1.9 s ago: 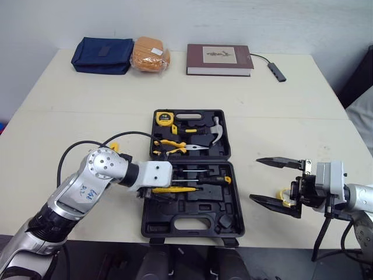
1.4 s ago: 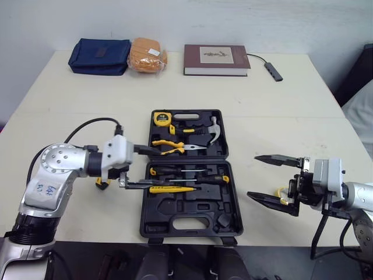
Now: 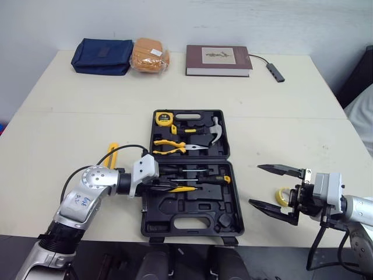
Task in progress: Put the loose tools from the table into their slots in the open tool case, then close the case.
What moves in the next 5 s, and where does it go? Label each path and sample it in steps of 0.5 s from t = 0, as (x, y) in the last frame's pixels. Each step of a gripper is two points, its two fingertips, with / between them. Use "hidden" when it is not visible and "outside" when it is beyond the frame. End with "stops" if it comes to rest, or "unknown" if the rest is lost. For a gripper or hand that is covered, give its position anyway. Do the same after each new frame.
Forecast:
black tool case: (192, 176) (191, 177) (189, 177) (188, 177) (185, 178) stops
yellow utility knife: (108, 166) (107, 167) (106, 168) (104, 169) (100, 171) (98, 173) (102, 171) (105, 170) (107, 164) (105, 151) (180, 169)
yellow tape roll: (286, 197) (285, 196) (284, 196) (283, 196) (279, 194) stops
left gripper: (178, 184)/(177, 187) (137, 176)/(145, 183) (96, 168)/(113, 179) (55, 159)/(81, 176) (0, 194)/(8, 198) (22, 169)/(54, 172) (52, 169)/(78, 172) (83, 168)/(103, 171) (102, 164)/(116, 166) (102, 153)/(113, 155) (169, 167)/(173, 182)
right gripper: (257, 166)/(248, 201) (285, 163)/(270, 194) (313, 159)/(291, 187) (342, 155)/(312, 181) (372, 190)/(369, 211) (345, 162)/(315, 181) (308, 158)/(286, 185) (271, 155)/(258, 189) (249, 153)/(241, 191) (250, 152)/(241, 190) (259, 163)/(250, 199)

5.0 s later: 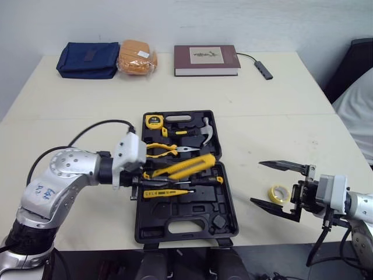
yellow utility knife: (180, 169) (181, 182) (183, 195) (184, 208) (184, 208) (184, 208) stops
left gripper: (169, 167)/(173, 182) (178, 175)/(180, 195) (186, 182)/(186, 208) (195, 190)/(193, 222) (195, 195)/(194, 203) (193, 199)/(192, 201) (190, 202)/(189, 205) (189, 204)/(188, 207) (159, 172)/(159, 175) (55, 168)/(78, 175) (58, 153)/(83, 165)
right gripper: (259, 163)/(250, 199) (261, 167)/(252, 203) (263, 171)/(254, 207) (265, 174)/(255, 211) (264, 171)/(254, 207) (265, 171)/(255, 206) (267, 172)/(256, 207) (268, 174)/(257, 208) (302, 170)/(283, 200) (360, 178)/(354, 203) (364, 172)/(351, 194)

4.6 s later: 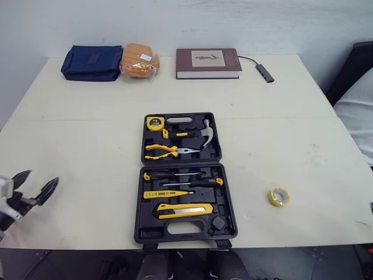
yellow tape roll: (279, 197) (277, 195) (274, 194) (277, 196) (278, 196) (278, 196) (277, 197) (265, 198) (225, 205) (219, 217) (218, 220)
left gripper: (31, 170)/(59, 177) (64, 148)/(89, 162) (97, 127)/(118, 146) (166, 159)/(160, 197) (172, 167)/(167, 205) (179, 175)/(174, 214) (184, 179)/(179, 219) (185, 180)/(179, 221) (180, 190)/(170, 231) (178, 196)/(168, 236) (177, 198)/(168, 238)
right gripper: (372, 181)/(371, 204) (362, 170)/(346, 192) (351, 159)/(322, 180) (288, 193)/(280, 223) (284, 194)/(277, 221) (280, 194)/(274, 219) (276, 196)/(272, 214) (265, 200)/(263, 206) (227, 207)/(227, 214) (218, 215)/(219, 223) (218, 217)/(219, 226)

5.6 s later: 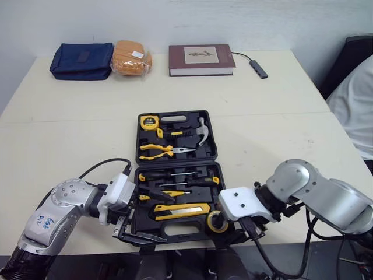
black tool case: (181, 181) (181, 180) (181, 180) (181, 180) (182, 181) (181, 181) (180, 181) (180, 180) (183, 177) (186, 175) (187, 174)
yellow utility knife: (180, 211) (180, 210) (180, 209) (180, 209) (181, 210) (180, 210) (180, 211) (179, 209) (181, 207) (185, 204) (185, 203)
left gripper: (175, 201)/(167, 240) (174, 198)/(166, 238) (172, 195)/(165, 235) (170, 194)/(164, 233) (163, 188)/(156, 228) (151, 176)/(153, 211) (126, 163)/(130, 169) (135, 168)/(135, 171) (142, 164)/(142, 167) (148, 160)/(148, 164) (140, 155)/(146, 161)
right gripper: (214, 219)/(223, 243) (208, 211)/(214, 234) (209, 214)/(210, 226) (206, 220)/(206, 223) (206, 220)/(206, 223) (210, 208)/(212, 212) (243, 167)/(243, 170) (220, 162)/(220, 165) (217, 159)/(217, 162) (222, 159)/(222, 162) (235, 156)/(231, 164)

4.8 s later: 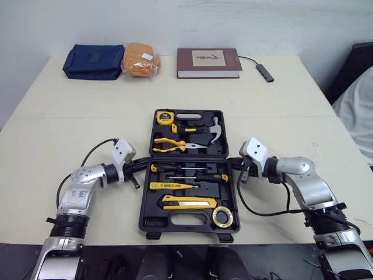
black tool case: (189, 174) (184, 174) (185, 174) (185, 172) (186, 170) (182, 170) (181, 169) (181, 167) (184, 159) (184, 132) (183, 143)
yellow utility knife: (187, 202) (183, 204) (184, 204) (183, 202) (183, 200) (180, 200) (179, 199) (179, 197) (182, 191) (182, 176) (181, 172)
yellow tape roll: (223, 217) (219, 217) (219, 218) (219, 216) (218, 215) (215, 215) (213, 214) (214, 211) (217, 203) (216, 188) (213, 186)
left gripper: (152, 158)/(152, 162) (123, 149)/(136, 159) (153, 136)/(151, 140) (152, 139)/(150, 142) (156, 137)/(155, 140) (157, 135)/(156, 139) (156, 135)/(154, 138) (152, 135)/(151, 138) (150, 131)/(149, 134) (147, 114)/(146, 118) (141, 122)/(143, 126)
right gripper: (225, 159)/(225, 163) (251, 152)/(241, 166) (224, 145)/(224, 148) (219, 139)/(220, 143) (216, 141)/(217, 144) (217, 142)/(218, 146) (215, 141)/(216, 145) (214, 136)/(215, 140) (215, 131)/(216, 135) (221, 116)/(221, 120) (229, 126)/(226, 130)

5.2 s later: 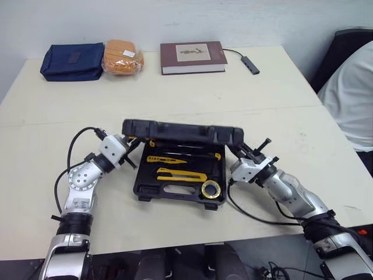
black tool case: (181, 161) (186, 165) (190, 167) (193, 166) (193, 170) (192, 180) (192, 181) (190, 180) (186, 177) (183, 175) (182, 174)
left gripper: (139, 135)/(142, 139) (97, 137)/(112, 146) (117, 127)/(128, 136) (149, 120)/(150, 122) (164, 128)/(165, 130) (161, 138)/(162, 141) (162, 139)/(162, 141) (158, 143)/(159, 145) (151, 150)/(151, 152) (143, 157)/(144, 159) (190, 148)/(190, 150)
right gripper: (232, 139)/(228, 143) (264, 152)/(252, 167) (257, 182)/(248, 196) (236, 206)/(236, 209) (232, 197)/(232, 200) (237, 188)/(236, 192) (227, 209)/(227, 212) (223, 211)/(222, 214) (224, 191)/(223, 194) (225, 172)/(224, 175) (240, 173)/(239, 176)

